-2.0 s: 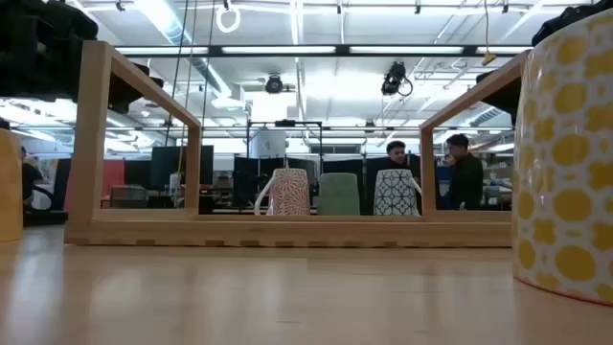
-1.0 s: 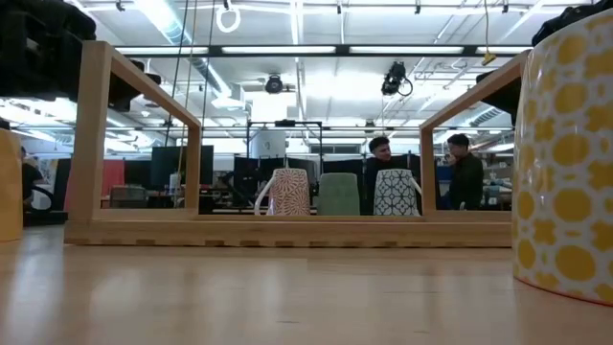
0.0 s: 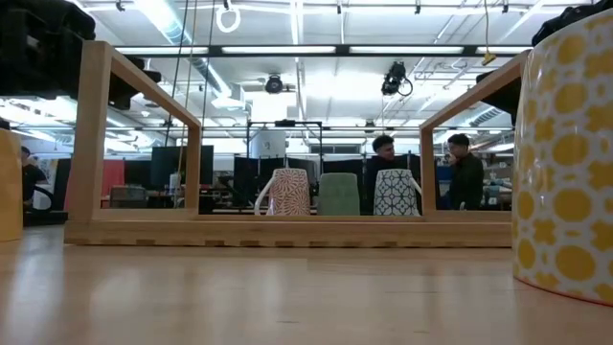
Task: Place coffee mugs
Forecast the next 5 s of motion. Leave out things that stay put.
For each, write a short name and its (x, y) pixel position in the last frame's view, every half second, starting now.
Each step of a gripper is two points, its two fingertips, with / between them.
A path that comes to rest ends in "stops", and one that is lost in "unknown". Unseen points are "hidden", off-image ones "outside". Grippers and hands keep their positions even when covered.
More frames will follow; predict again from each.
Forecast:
robot's left gripper: (161, 78)/(145, 67) (161, 77)/(145, 66) (161, 77)/(145, 66) (161, 73)/(145, 61) (168, 83)/(154, 67) (168, 76)/(155, 53) (175, 56)/(165, 27) (223, 57)/(228, 35) (247, 91)/(260, 77) (245, 138)/(260, 127) (251, 169)/(266, 160)

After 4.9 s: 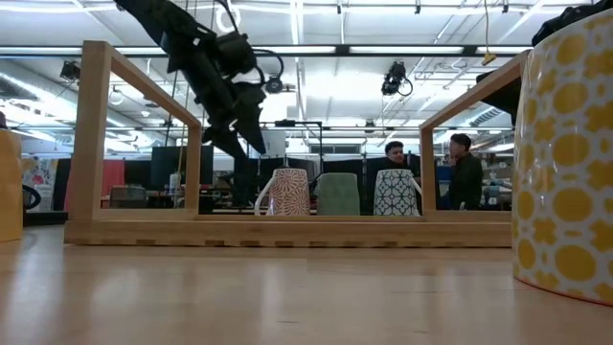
robot's left gripper: (248, 163)/(263, 154) (256, 187)/(272, 181) (255, 200)/(271, 199) (260, 199)/(271, 199) (262, 199)/(269, 199) (263, 199)/(267, 199) (264, 199)/(267, 199) (264, 199)/(267, 199) (267, 199)/(270, 199) (263, 188)/(266, 188) (268, 188)/(270, 187)

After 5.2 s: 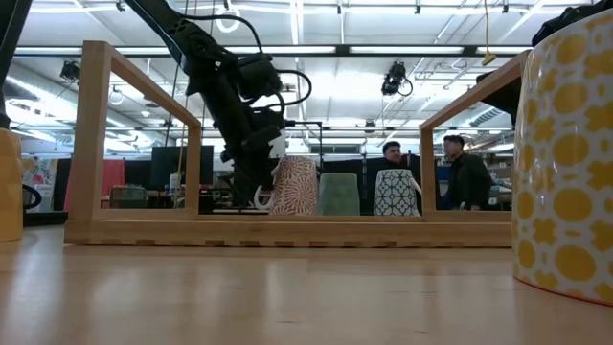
red floral patterned mug: (290, 189) (302, 183) (311, 179) (323, 168) (308, 143) (293, 118) (278, 117) (276, 135) (277, 173) (276, 176) (274, 178)
robot's left gripper: (268, 187)/(271, 187) (278, 183)/(281, 183) (287, 179)/(290, 179) (296, 168)/(299, 167) (294, 132)/(295, 129) (265, 127)/(260, 122) (254, 130)/(246, 127) (257, 140)/(248, 140) (257, 168)/(249, 169) (257, 174)/(247, 174) (250, 177)/(240, 178)

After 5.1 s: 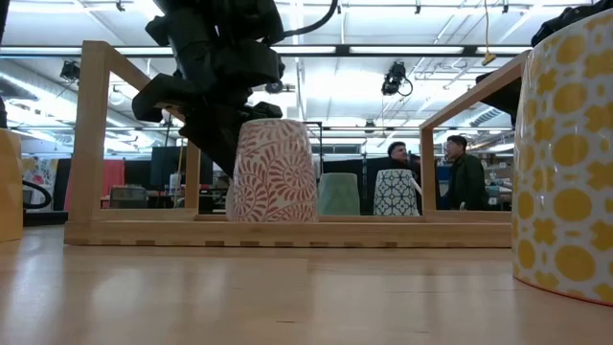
robot's left gripper: (252, 177)/(240, 178) (261, 176)/(240, 180) (261, 176)/(239, 180) (259, 167)/(237, 170) (264, 113)/(247, 114) (267, 101)/(252, 103) stops
robot's right gripper: (474, 83)/(467, 95) (474, 83)/(467, 95) (474, 83)/(467, 95) (474, 71)/(467, 85) (475, 39)/(470, 56) (463, 53)/(469, 65) (454, 88)/(466, 94) (442, 125)/(453, 129) (438, 164)/(448, 167) (429, 186)/(439, 187) (422, 197)/(431, 196)

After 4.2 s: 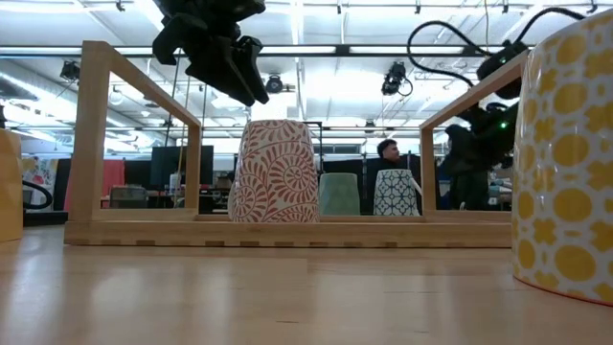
robot's right gripper: (436, 175)/(445, 176) (425, 189)/(434, 189) (421, 199)/(431, 198) (421, 211)/(430, 210) (415, 211)/(422, 210) (415, 210)/(419, 209) (415, 210)/(419, 209) (414, 210)/(418, 209) (414, 210)/(418, 209) (415, 209)/(419, 209) (411, 202)/(415, 201)

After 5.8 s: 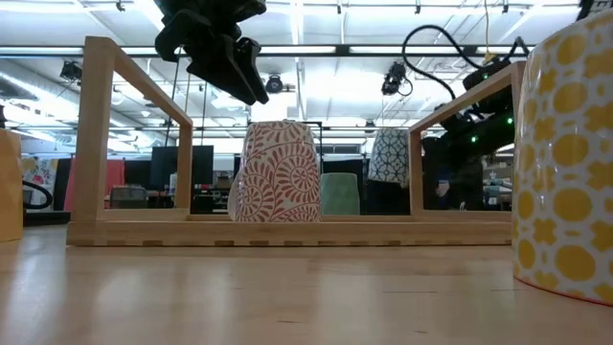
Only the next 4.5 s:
blue and white geometric mug: (394, 157) (407, 123) (409, 80) (387, 41) (366, 10) hidden hidden hidden hidden (329, 9)
robot's right gripper: (410, 168)/(414, 167) (423, 134)/(427, 134) (422, 97)/(426, 98) (398, 53)/(401, 55) (390, 21)/(393, 25) outside/(389, 2) outside outside outside outside

